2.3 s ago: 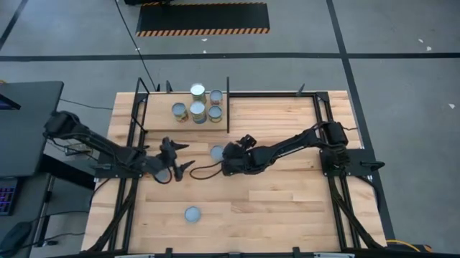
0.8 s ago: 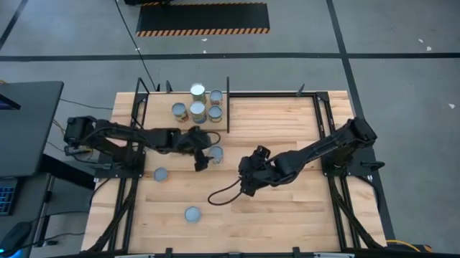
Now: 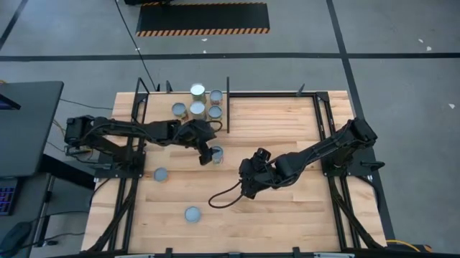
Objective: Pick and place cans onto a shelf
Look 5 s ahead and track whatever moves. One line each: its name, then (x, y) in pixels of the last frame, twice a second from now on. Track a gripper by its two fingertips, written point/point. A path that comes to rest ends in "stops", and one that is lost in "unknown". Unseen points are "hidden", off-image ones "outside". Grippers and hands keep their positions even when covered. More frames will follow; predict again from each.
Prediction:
red and white labeled can: (216, 155) (216, 155) (216, 155) (203, 134) (189, 114) (179, 97) (176, 91) (179, 94) stops
robot's left gripper: (216, 138)/(219, 151) (219, 143)/(222, 160) (217, 145)/(220, 161) (217, 146)/(219, 158) (198, 120)/(201, 134) (174, 81)/(180, 93) (174, 84)/(179, 94) (180, 88)/(183, 98) stops
robot's right gripper: (240, 180)/(247, 163) (241, 181)/(248, 163) (242, 182)/(248, 165) (242, 182)/(249, 165) (242, 181)/(249, 163) (240, 176)/(246, 158) (239, 171)/(246, 153) stops

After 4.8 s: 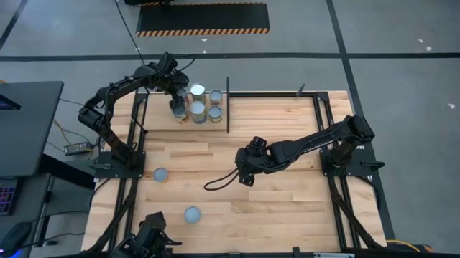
robot's left gripper: (181, 89)/(184, 101) (180, 86)/(184, 99) (180, 89)/(184, 103) (175, 135)/(182, 148) (179, 131)/(190, 136) (177, 118)/(185, 120) (176, 116)/(184, 118) (176, 109)/(184, 112) (177, 106)/(178, 106) stops
robot's right gripper: (239, 169)/(245, 152) (239, 170)/(245, 153) (240, 169)/(245, 151) (241, 175)/(246, 157) (245, 192)/(248, 173) stops

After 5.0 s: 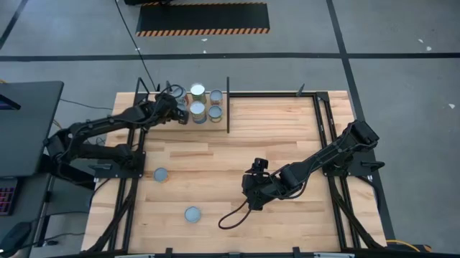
orange labeled can: (162, 175) (162, 175) (162, 175) hidden hidden hidden (162, 175) (167, 179) (182, 187) (197, 185) hidden
robot's left gripper: (177, 109)/(178, 109) (179, 105)/(179, 106) (185, 128)/(185, 128) (174, 177)/(174, 178) (166, 175)/(171, 185) (156, 167)/(165, 181) (157, 169)/(166, 182) (169, 174)/(170, 186) (188, 184)/(181, 195) (206, 183)/(199, 184) (191, 187)/(180, 191)
robot's right gripper: (243, 192)/(246, 173) (243, 192)/(246, 173) (244, 192)/(247, 172) (242, 193)/(245, 173) (241, 191)/(245, 172) (241, 191)/(245, 172) (241, 191)/(245, 172) (240, 189)/(244, 170) (246, 188)/(248, 169) (253, 168)/(254, 151) (249, 166)/(254, 149)

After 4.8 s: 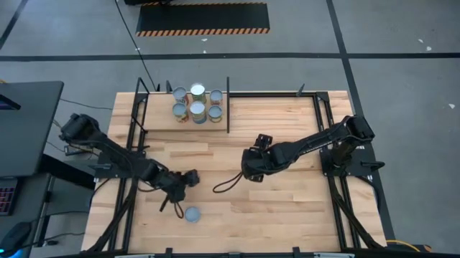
robot's left gripper: (198, 181)/(189, 183) (190, 188)/(178, 195) (190, 190)/(179, 201) (187, 194)/(176, 204) (187, 194)/(176, 208) (178, 191)/(182, 207) (174, 189)/(185, 200) (174, 194)/(184, 206) (176, 196)/(181, 212) (177, 194)/(181, 210) (170, 191)/(178, 205)
robot's right gripper: (250, 163)/(255, 146) (246, 169)/(251, 152) stops

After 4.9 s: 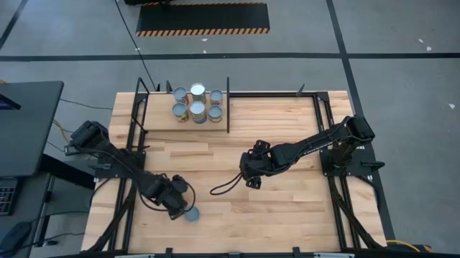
robot's left gripper: (171, 192)/(178, 207) (169, 192)/(180, 204) (171, 188)/(181, 199) (167, 193)/(180, 200) (170, 194)/(179, 198) (164, 194)/(180, 201) (167, 193)/(183, 199) (170, 195)/(186, 199) (174, 200)/(190, 203) (176, 196)/(191, 200) (175, 195)/(186, 200)

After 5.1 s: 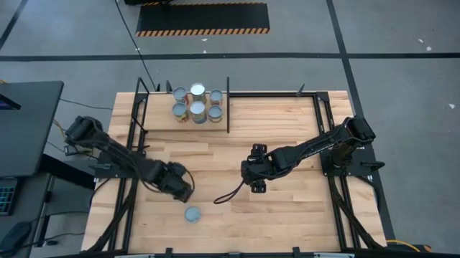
robot's left gripper: (172, 187)/(183, 194) (161, 154)/(161, 168) (159, 120)/(158, 133) (160, 115)/(157, 127) (161, 110)/(157, 121) (160, 109)/(156, 120) (160, 109)/(157, 121) (160, 107)/(156, 121) (156, 107)/(156, 120) (164, 115)/(164, 116) (160, 116)/(161, 116)
robot's right gripper: (250, 178)/(250, 159) (259, 170)/(259, 153) (258, 169)/(258, 151) (258, 172)/(259, 154) (259, 178)/(260, 160) (259, 179)/(260, 161) (259, 179)/(259, 161) (258, 180)/(259, 161) (257, 180)/(258, 161) (254, 180)/(255, 162) (254, 180)/(255, 162)

